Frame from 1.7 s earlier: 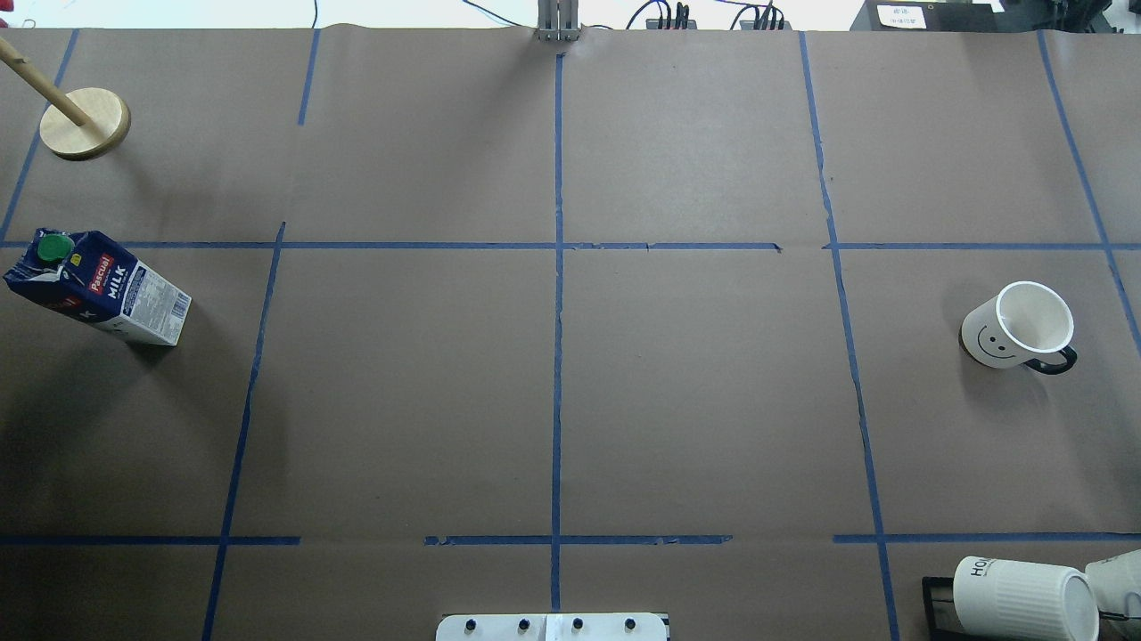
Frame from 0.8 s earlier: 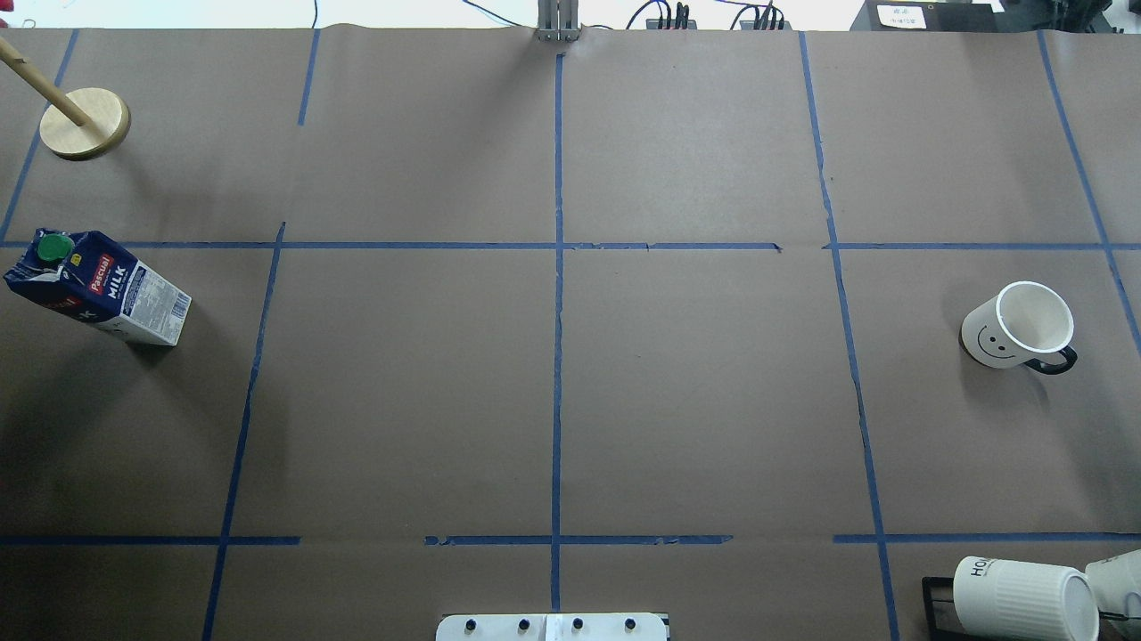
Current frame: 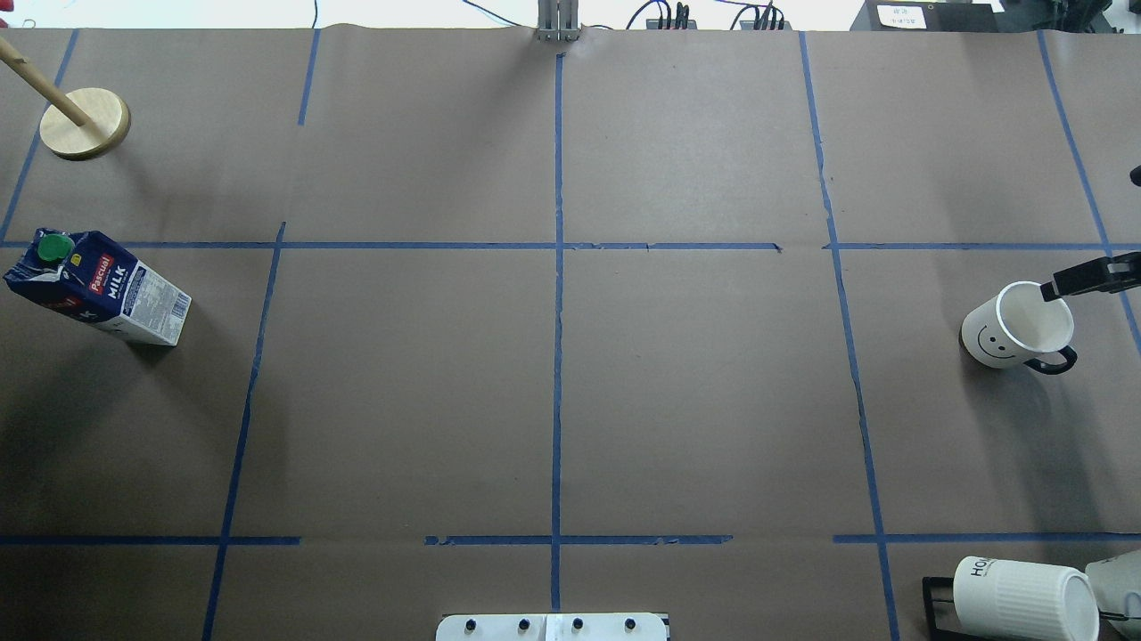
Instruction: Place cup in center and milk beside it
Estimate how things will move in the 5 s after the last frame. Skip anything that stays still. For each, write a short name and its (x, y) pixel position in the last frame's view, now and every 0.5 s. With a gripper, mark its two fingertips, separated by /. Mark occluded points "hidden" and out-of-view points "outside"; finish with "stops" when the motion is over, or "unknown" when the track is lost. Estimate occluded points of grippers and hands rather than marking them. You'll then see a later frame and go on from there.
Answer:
white smiley mug with black handle: (1018, 326) (1018, 326) (1017, 325) (981, 303) (895, 232) (765, 239) (639, 252) (602, 259) (590, 266) stops
robot's right gripper: (1043, 293)/(1103, 285) (1025, 314)/(1081, 305) (1020, 324)/(1052, 319) (1005, 305)/(1008, 305) (917, 233)/(920, 233) (758, 251)/(761, 251) (658, 263)/(661, 264) (637, 265)/(641, 266) (615, 275)/(619, 276) (597, 265)/(630, 275) (599, 216)/(666, 236)

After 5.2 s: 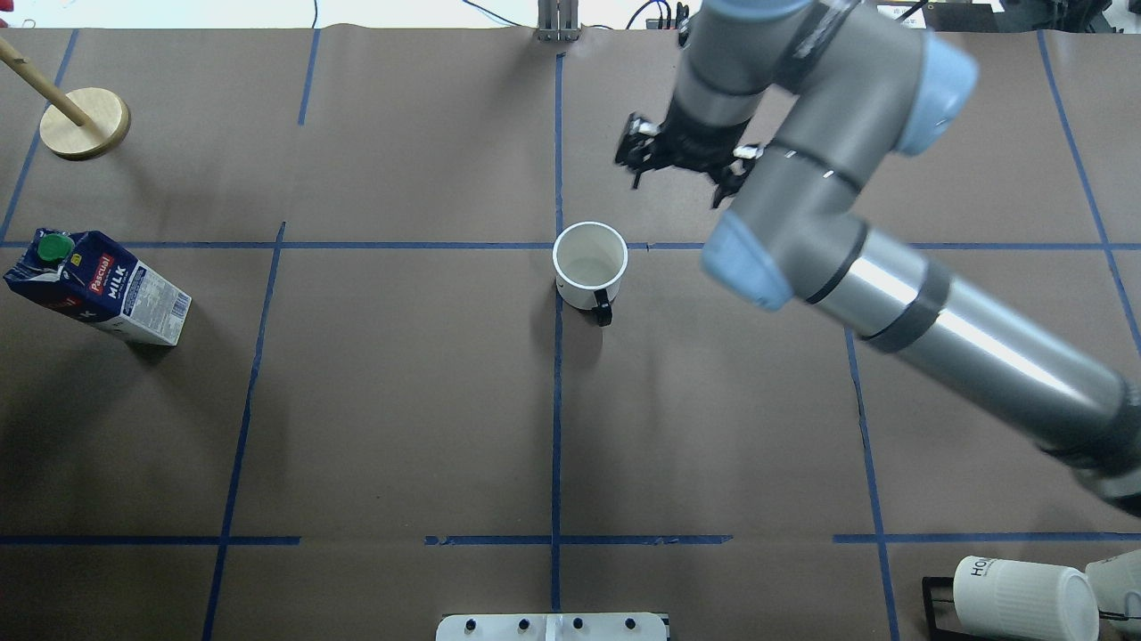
blue milk carton with green cap: (100, 287) (100, 287) (100, 287) (100, 287) (100, 287) (100, 287) (101, 287) (110, 287) (242, 256) (357, 236) (431, 246)
robot's left gripper: outside outside outside outside outside/(11, 212) (6, 234)/(78, 244) (28, 256)/(99, 267) (60, 260)/(106, 268) (144, 203)/(177, 208) (363, 210)/(397, 211) (493, 238)/(526, 239)
robot's right gripper: (639, 187)/(711, 204) (872, 154)/(947, 156) outside outside outside stops

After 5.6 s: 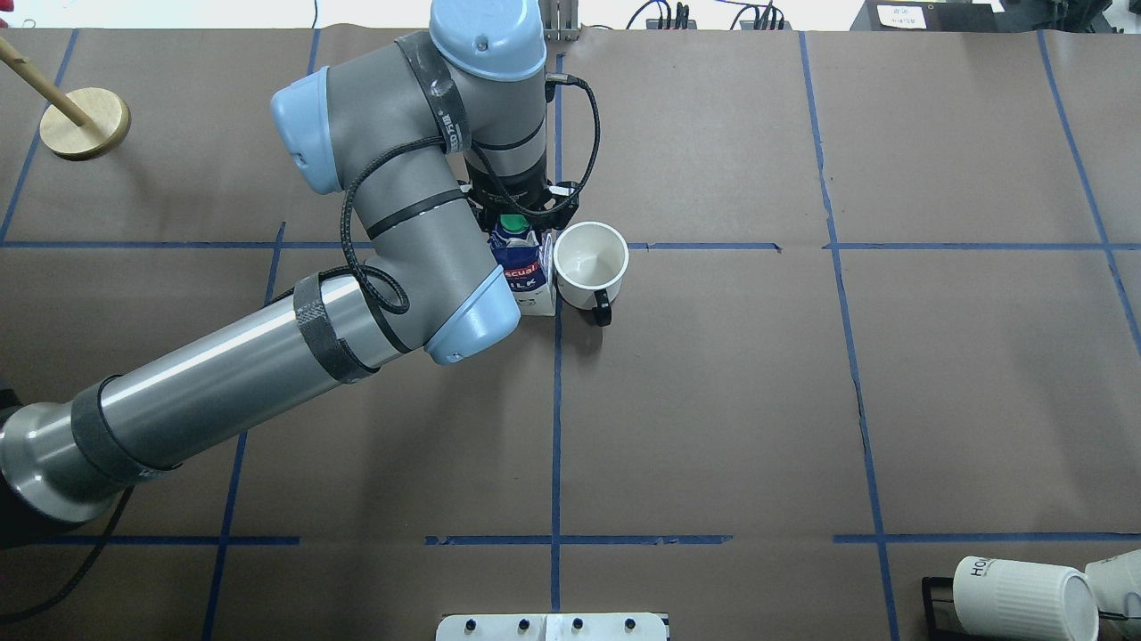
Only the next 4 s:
robot's left gripper: (498, 239)/(536, 239) (466, 211)/(541, 214) (342, 158)/(424, 169) (89, 122)/(168, 147) outside outside outside stops

